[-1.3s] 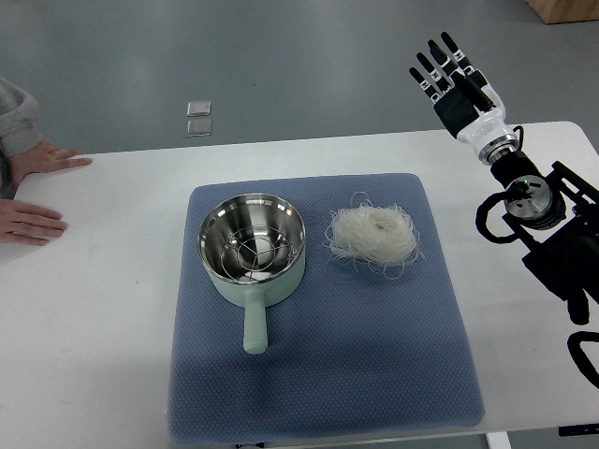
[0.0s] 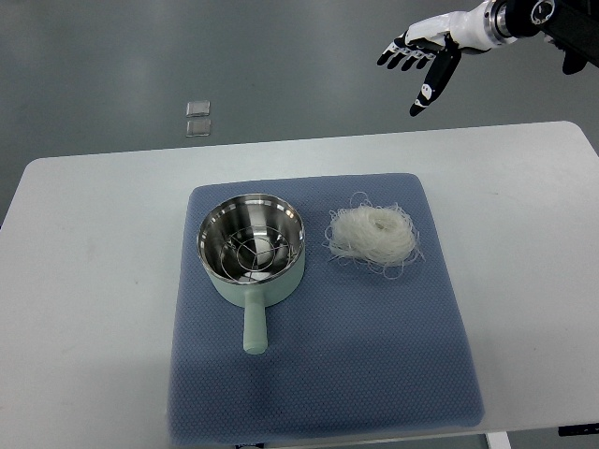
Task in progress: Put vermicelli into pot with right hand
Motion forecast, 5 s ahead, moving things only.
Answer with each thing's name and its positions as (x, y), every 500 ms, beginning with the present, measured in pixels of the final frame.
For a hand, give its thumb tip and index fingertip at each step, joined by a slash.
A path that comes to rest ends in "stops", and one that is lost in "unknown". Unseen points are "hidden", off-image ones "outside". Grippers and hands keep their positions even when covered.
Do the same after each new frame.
white vermicelli bundle: (373, 235) (373, 235) (373, 235) (373, 235) (373, 239) (377, 222) (374, 94) (282, 142) (227, 191) (236, 218) (248, 236)
black and white robot hand: (413, 114)/(379, 63) (406, 161)/(370, 114) (399, 207)/(362, 165) (392, 244)/(355, 207) (384, 244)/(355, 211) (382, 220)/(360, 192) (382, 88)/(354, 50) (287, 136)/(255, 98) (235, 184)/(200, 150) (243, 187)/(203, 143) (249, 172)/(203, 114)

